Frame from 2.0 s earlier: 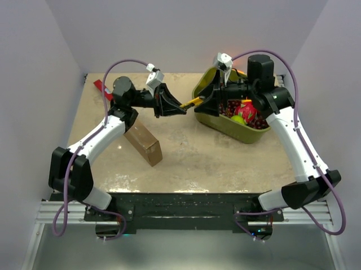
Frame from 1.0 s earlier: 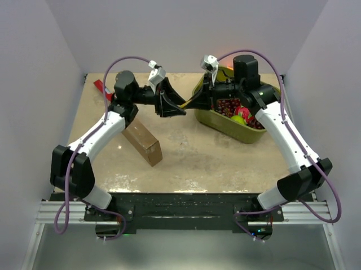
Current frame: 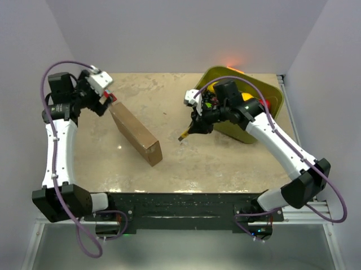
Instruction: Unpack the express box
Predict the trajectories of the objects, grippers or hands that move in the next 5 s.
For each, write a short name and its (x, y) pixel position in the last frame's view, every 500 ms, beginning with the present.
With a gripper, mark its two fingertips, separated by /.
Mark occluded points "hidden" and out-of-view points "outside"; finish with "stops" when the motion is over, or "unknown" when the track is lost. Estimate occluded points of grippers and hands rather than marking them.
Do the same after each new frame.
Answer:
brown cardboard box: (136, 134) (136, 134) (136, 132) (138, 120) (138, 119) (138, 119) (138, 119) (138, 119) (142, 129) (145, 134) (146, 132)
yellow utility knife: (190, 129) (173, 145) (165, 141) (176, 114) (180, 109) (197, 105) (201, 110) (202, 111) (200, 94) (198, 85) (195, 87)
robot's left gripper: (96, 86)/(111, 102) (85, 96)/(102, 100) (102, 115)/(115, 123) (115, 133)/(125, 142) (114, 139)/(123, 155) (126, 94)/(129, 116) (139, 97)/(137, 117) (143, 101)/(141, 118) (143, 109)/(144, 121) (148, 121)/(156, 130) (143, 116)/(153, 125)
robot's right gripper: (189, 130)/(189, 128) (173, 147)/(173, 146) (162, 142)/(162, 141) (171, 119)/(172, 118) (176, 114)/(176, 113) (191, 106)/(192, 104) (197, 112)/(198, 111) (198, 112)/(199, 111) (195, 104)/(196, 103) (185, 86)/(186, 84) (189, 88)/(190, 87)

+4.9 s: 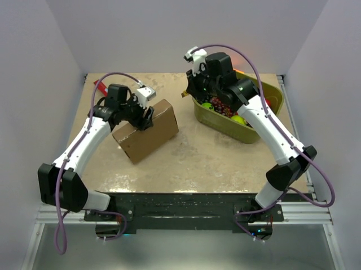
yellow utility knife: (196, 88) (192, 85) (187, 94) (186, 96) (183, 97) (182, 95) (180, 96) (181, 97) (182, 98) (187, 103) (192, 108)
robot's left gripper: (143, 116)/(153, 124) (145, 119)/(158, 131) (148, 127)/(160, 139) (148, 128)/(160, 139) (148, 128)/(160, 139) (149, 128)/(160, 139) (149, 128)/(160, 139) (149, 128)/(160, 139) stops
robot's right gripper: (189, 89)/(191, 88) (186, 85)/(187, 84) (183, 96)/(184, 95) (180, 98)/(182, 97) (179, 100)/(180, 99) (177, 97)/(179, 96) (176, 99)/(178, 98) (176, 101)/(178, 101) (177, 103)/(179, 102) (181, 107)/(183, 106) (183, 112)/(185, 110)

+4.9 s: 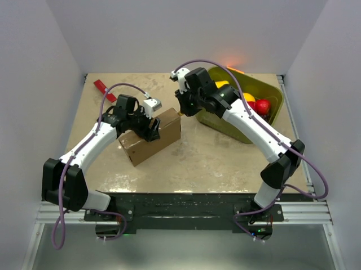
yellow utility knife: (190, 106) (199, 114) (204, 133) (205, 153) (204, 164) (208, 165) stops
robot's left gripper: (150, 128)/(159, 137) (149, 127)/(160, 136) (149, 126)/(161, 136) (148, 125)/(161, 136) (149, 116)/(160, 129) (145, 116)/(155, 132) (149, 120)/(156, 133) (151, 121)/(157, 131) (151, 118)/(156, 124) (156, 122)/(156, 122) (148, 116)/(155, 123)
robot's right gripper: (182, 111)/(184, 110) (189, 111)/(191, 110) (207, 145)/(207, 143) (208, 157)/(205, 148) (203, 149)/(203, 131) (174, 128)/(183, 111) (169, 128)/(179, 112) (172, 125)/(184, 111) (174, 131)/(184, 117) (174, 135)/(183, 121) (174, 137)/(184, 123)

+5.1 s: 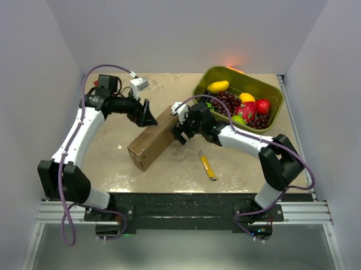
robot's left gripper: (149, 114)/(158, 123) (151, 118)/(163, 130) (152, 122)/(163, 134) (154, 124)/(161, 132) (154, 123)/(160, 129) (159, 124)/(160, 125) (149, 115)/(161, 128) (149, 122)/(161, 137) (151, 126)/(158, 137) (152, 126)/(158, 135) (150, 126)/(155, 130)

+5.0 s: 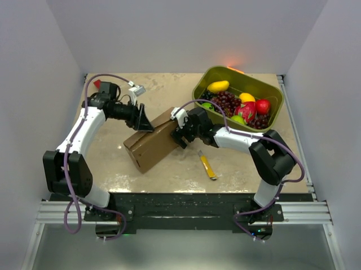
brown cardboard box: (153, 140) (152, 139) (151, 141) (150, 143) (146, 137) (144, 133) (144, 134) (143, 135) (149, 138) stops
robot's left gripper: (150, 126)/(155, 129) (146, 126)/(150, 127) (146, 128)/(148, 127) (139, 128)/(140, 124) (136, 118)/(138, 116) (136, 118)/(139, 116) (136, 119)/(140, 118) (137, 119)/(141, 118) (134, 114)/(134, 114) (136, 103)/(144, 114) (135, 115)/(144, 131)
robot's right gripper: (176, 141)/(186, 128) (178, 136)/(188, 122) (178, 134)/(189, 120) (180, 135)/(190, 120) (170, 134)/(170, 113) (162, 137)/(157, 117) (158, 135)/(153, 116) (157, 133)/(151, 117) (166, 138)/(162, 128) (166, 138)/(162, 128) (163, 135)/(160, 125)

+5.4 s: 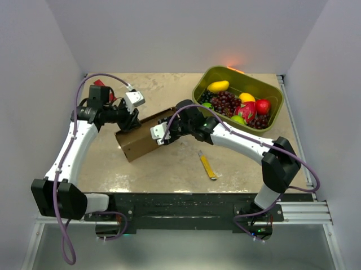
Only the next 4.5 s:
brown cardboard box: (148, 134) (150, 131) (154, 133) (155, 131) (149, 132) (148, 137) (149, 138) (149, 138) (144, 136) (139, 131)
silver item in clear plastic bag: hidden hidden (159, 159) (159, 157) (159, 159) (161, 164) (163, 166) (163, 163) (173, 142) (202, 128)
robot's left gripper: (138, 120)/(141, 124) (139, 114)/(139, 114) (135, 105)/(135, 105) (136, 105)/(136, 105) (120, 106)/(120, 106) (120, 115)/(120, 115) (118, 116)/(118, 116) (118, 117)/(118, 117) (116, 116)/(116, 116) (107, 111)/(107, 111)
robot's right gripper: (163, 135)/(160, 125) (172, 139)/(169, 131) (202, 161)/(199, 154) (191, 137)/(190, 125) (165, 148)/(168, 140) (157, 145)/(161, 137) (161, 152)/(165, 145) (160, 153)/(160, 153) (161, 123)/(161, 123) (202, 117)/(202, 117)

